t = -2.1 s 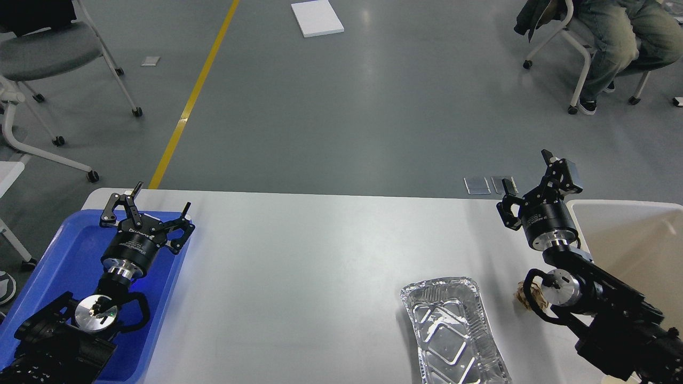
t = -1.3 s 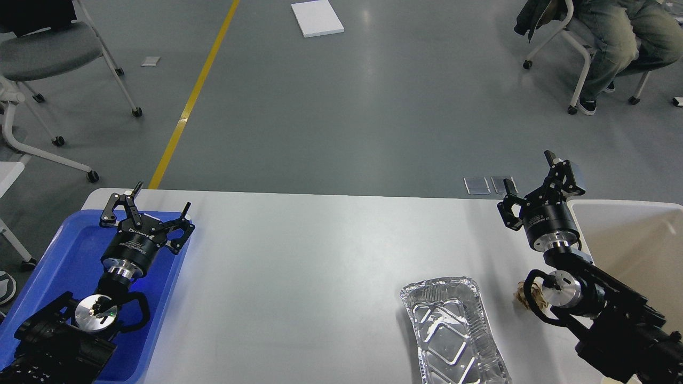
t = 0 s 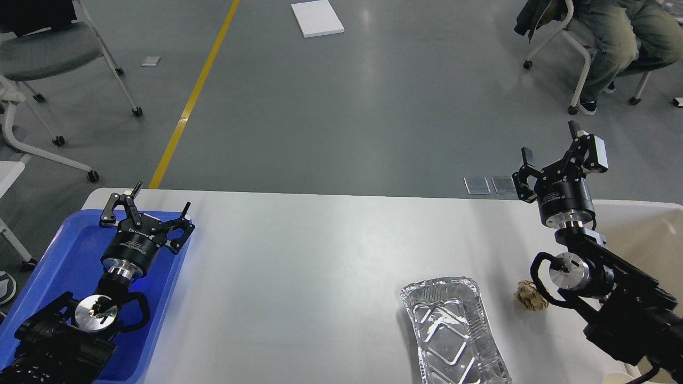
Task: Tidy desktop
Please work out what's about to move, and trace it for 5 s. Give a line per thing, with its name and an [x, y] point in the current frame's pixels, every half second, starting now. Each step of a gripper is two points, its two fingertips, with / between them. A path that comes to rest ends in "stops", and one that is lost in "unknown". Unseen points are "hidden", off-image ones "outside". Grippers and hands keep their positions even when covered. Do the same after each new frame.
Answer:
robot's right gripper: [578, 125]/[534, 148] [597, 66]/[567, 107] [584, 52]/[600, 87] [572, 122]/[614, 128] [575, 184]/[625, 182] [582, 189]/[637, 199] [592, 194]/[649, 204] [547, 208]/[600, 207] [555, 222]/[608, 220] [595, 254]/[649, 253] [648, 327]/outside

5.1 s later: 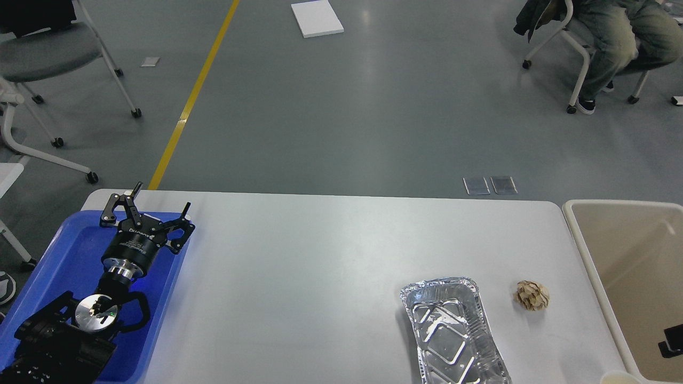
white paper cup: [617, 381] [617, 381] [617, 381] [617, 381] [623, 381] [636, 382] [631, 364] [616, 274] [597, 199] [619, 165] [672, 188]
robot's right gripper: [650, 337]/outside [645, 371]/outside [630, 377]/outside outside outside outside [632, 368]/[632, 368] [612, 271]/[612, 271] [588, 183]/[588, 183] [611, 150]/[611, 150] outside

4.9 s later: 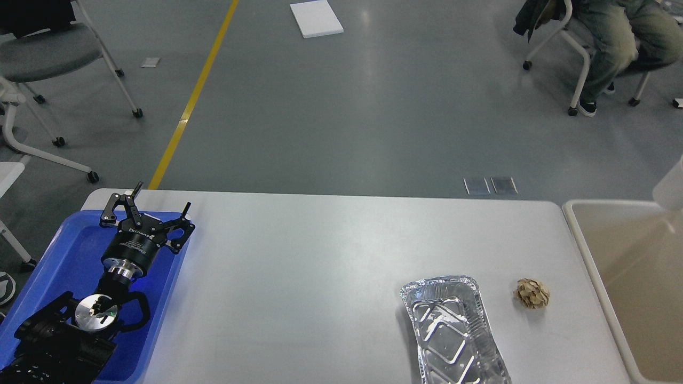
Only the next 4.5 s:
white paper cup: [672, 188] hidden [678, 255] [664, 291] hidden hidden hidden hidden hidden hidden
robot's right gripper: outside outside outside [677, 260]/outside outside outside [648, 84]/outside [556, 94]/[611, 101] [532, 134]/[586, 140] [529, 175]/[583, 180]

